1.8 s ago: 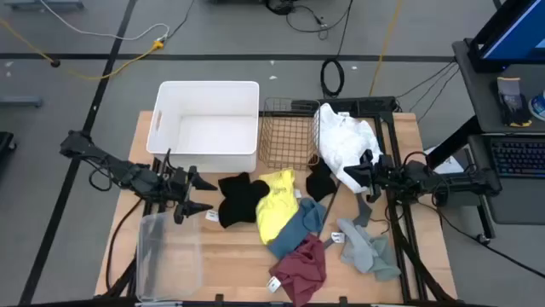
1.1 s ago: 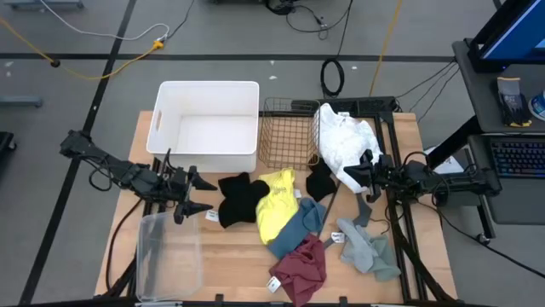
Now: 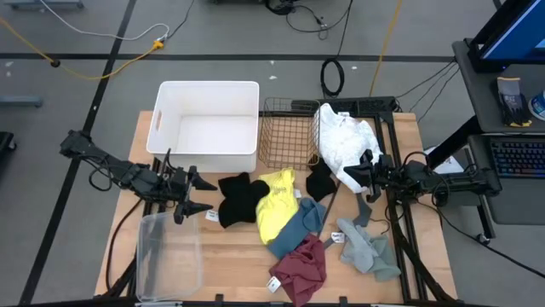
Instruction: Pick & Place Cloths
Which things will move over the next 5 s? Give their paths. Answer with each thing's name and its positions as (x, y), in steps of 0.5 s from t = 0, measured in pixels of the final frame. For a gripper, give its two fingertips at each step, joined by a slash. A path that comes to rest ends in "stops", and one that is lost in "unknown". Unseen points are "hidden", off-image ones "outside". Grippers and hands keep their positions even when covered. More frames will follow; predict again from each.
robot's left gripper: (217, 190)/(213, 207) (217, 190)/(213, 207) (217, 190)/(213, 208) (213, 167)/(211, 181) (211, 157)/(210, 172) (234, 170)/(240, 188) (246, 173)/(254, 190) (246, 184)/(254, 199) (239, 192)/(249, 205) (236, 193)/(247, 206) (229, 197)/(241, 209)

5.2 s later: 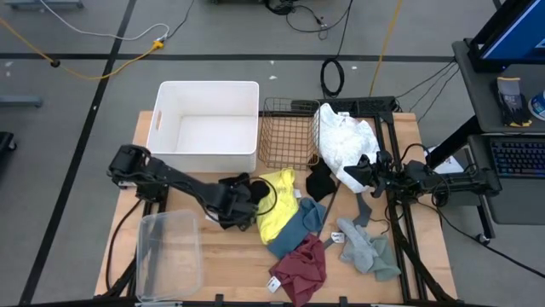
black socks: (241, 200) (240, 205) (238, 211) (255, 201) (268, 194) (267, 189) (266, 184) (266, 179) (266, 179) (266, 178) (283, 171)
robot's left gripper: (228, 203)/(240, 215) (230, 215)/(233, 219) (233, 217)/(233, 217) (256, 206)/(256, 206) (266, 197)/(266, 197) (267, 194)/(267, 194) (269, 184)/(269, 184) (271, 185)/(271, 185) (271, 186)/(271, 186) (270, 184)/(272, 190) (246, 173)/(248, 185)
robot's right gripper: (343, 170)/(343, 170) (343, 170)/(343, 170) (344, 170)/(344, 170) (359, 171)/(359, 171) (336, 172)/(336, 171) (312, 177)/(310, 163) (285, 184)/(286, 161) (269, 189)/(269, 167) (267, 182)/(268, 175) (268, 179)/(268, 178) (283, 172)/(283, 171)

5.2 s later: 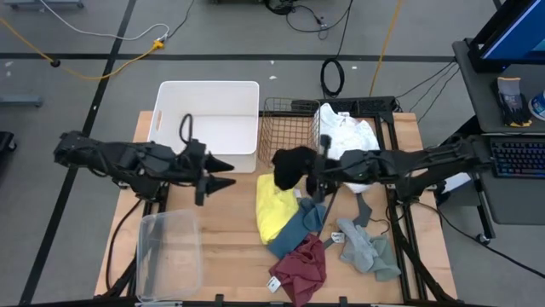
black socks: (295, 165) (292, 150) (290, 134) (288, 124) (286, 132) (285, 140) stops
robot's left gripper: (233, 167)/(235, 180) (214, 162)/(214, 176) (210, 159)/(211, 174) (210, 159)/(211, 174) (210, 160)/(211, 174) (210, 160)/(211, 174) (210, 160)/(211, 174) (210, 159)/(211, 174) (210, 158)/(211, 173) (212, 162)/(213, 176) (211, 165)/(212, 179)
robot's right gripper: (294, 164)/(294, 163) (307, 123)/(307, 123) (299, 108)/(299, 108) (289, 121)/(289, 120) (285, 136)/(285, 136) (285, 140)/(286, 136) (286, 137)/(289, 126) (294, 155)/(296, 140) (314, 199)/(311, 183) (333, 225)/(329, 210) (355, 240)/(355, 226)

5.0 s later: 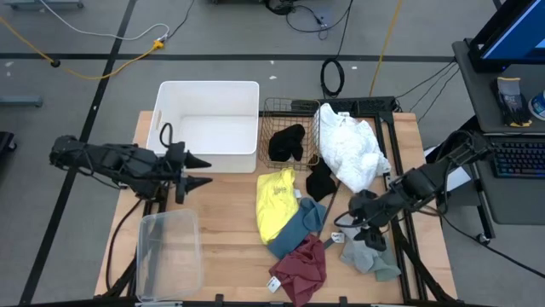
light grey socks: (356, 246) (356, 246) (356, 246) (356, 246) (353, 247) (341, 252) (333, 247) (332, 231) (327, 221) (308, 181) (302, 153)
robot's left gripper: (211, 165)/(212, 179) (207, 168)/(206, 183) (210, 182)/(208, 196) (209, 189)/(205, 203) stops
robot's right gripper: (355, 240)/(355, 226) (363, 242)/(366, 231) (361, 250)/(366, 240) (361, 248)/(366, 239) (362, 245)/(363, 242) (351, 255)/(351, 255) (343, 245)/(342, 245) (349, 235)/(349, 235) (344, 229)/(344, 229) (318, 182)/(318, 182) (304, 154)/(304, 154)

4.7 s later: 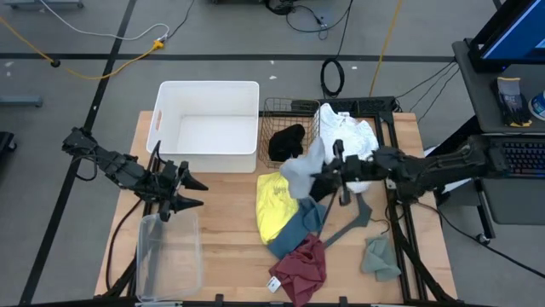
light grey socks: (302, 170) (302, 142) (294, 130) (289, 136) (289, 142) stops
robot's right gripper: (310, 172)/(310, 172) (304, 145)/(304, 145) (294, 132)/(294, 132) (290, 137)/(290, 137) (292, 142)/(292, 142) (295, 142)/(296, 138) (298, 143)/(302, 132) (315, 164)/(314, 151) (327, 195)/(323, 184) (330, 206)/(328, 202) (329, 211)/(329, 211)

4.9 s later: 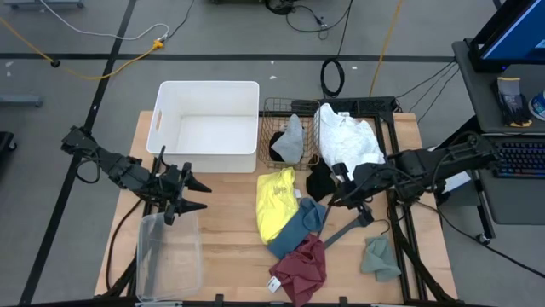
maroon cloth: (301, 269) (301, 269) (301, 269) (301, 269) (301, 269) (301, 270) (301, 271) (301, 271) (308, 249) (329, 214) (340, 200)
robot's right gripper: (328, 206)/(328, 205) (330, 230)/(330, 230) (321, 247)/(320, 246) (317, 264)/(312, 258) (315, 264)/(307, 254) (313, 262)/(305, 253) (309, 258)/(309, 257) (306, 258)/(306, 258) (310, 236)/(310, 236) (341, 193)/(341, 193) (354, 181)/(354, 181)

